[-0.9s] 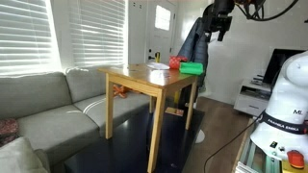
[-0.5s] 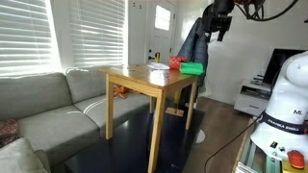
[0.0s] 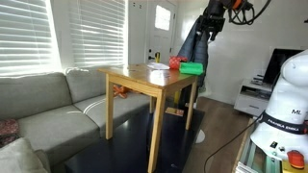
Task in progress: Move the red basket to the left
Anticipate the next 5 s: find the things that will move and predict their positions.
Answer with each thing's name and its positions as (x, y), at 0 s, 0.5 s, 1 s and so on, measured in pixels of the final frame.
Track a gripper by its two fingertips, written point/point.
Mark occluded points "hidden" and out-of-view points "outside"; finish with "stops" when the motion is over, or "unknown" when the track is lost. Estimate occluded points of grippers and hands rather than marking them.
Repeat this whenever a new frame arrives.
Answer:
red basket: (178, 63) (178, 63) (178, 63) (178, 63) (178, 63) (178, 63) (178, 63) (178, 63) (178, 63) (179, 62) (178, 53)
gripper: (212, 40)/(199, 40) (203, 43)/(191, 42) (192, 45)/(181, 44) (188, 46)/(178, 46) (189, 48)/(178, 48) (184, 53)/(173, 53) (178, 56)/(166, 55) (173, 60)/(164, 59) (173, 60)/(170, 59) (173, 57)/(172, 57) (173, 47)/(173, 47)

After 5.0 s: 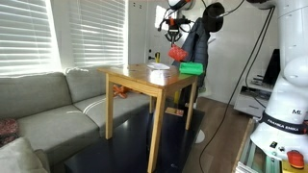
red basket: (178, 53) (179, 44) (176, 45) (173, 47) (170, 49) (167, 55) (164, 60) (162, 65) stops
gripper: (173, 47)/(173, 47) (174, 37)/(173, 37) (172, 38)/(171, 38) (166, 41)/(166, 41) (166, 43)/(165, 43) (163, 48)/(163, 48) (159, 53)/(159, 54) (158, 58)/(157, 59) (158, 52)/(154, 54) (160, 35)/(148, 38) (167, 16)/(152, 17)

